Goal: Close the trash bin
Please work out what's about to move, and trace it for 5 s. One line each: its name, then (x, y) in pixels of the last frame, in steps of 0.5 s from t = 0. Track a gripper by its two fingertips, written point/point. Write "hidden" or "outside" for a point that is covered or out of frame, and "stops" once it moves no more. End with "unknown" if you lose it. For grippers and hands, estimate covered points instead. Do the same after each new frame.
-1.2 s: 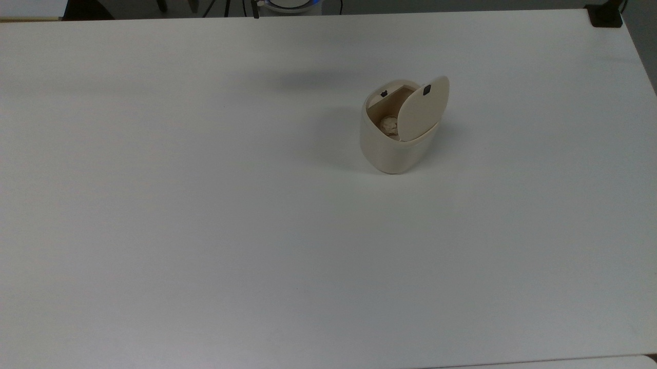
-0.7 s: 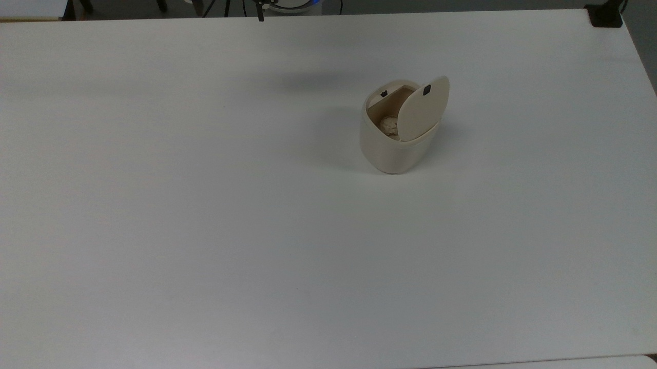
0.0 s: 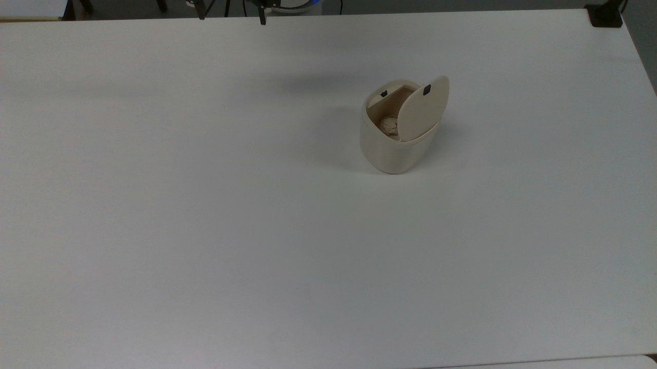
beige trash bin lid: (423, 109) (423, 109) (423, 109) (423, 109) (423, 109) (421, 108) (412, 105) (406, 105) (405, 107) stops
gripper: (206, 16)/(262, 21) (219, 30)/(273, 34) (298, 61)/(306, 60) (397, 90)/(397, 90) (438, 103)/(438, 103) (446, 103)/(446, 103) (422, 76)/(423, 76) (402, 81)/(402, 80) (400, 96)/(400, 96) (388, 103)/(388, 103) (386, 102)/(387, 102)

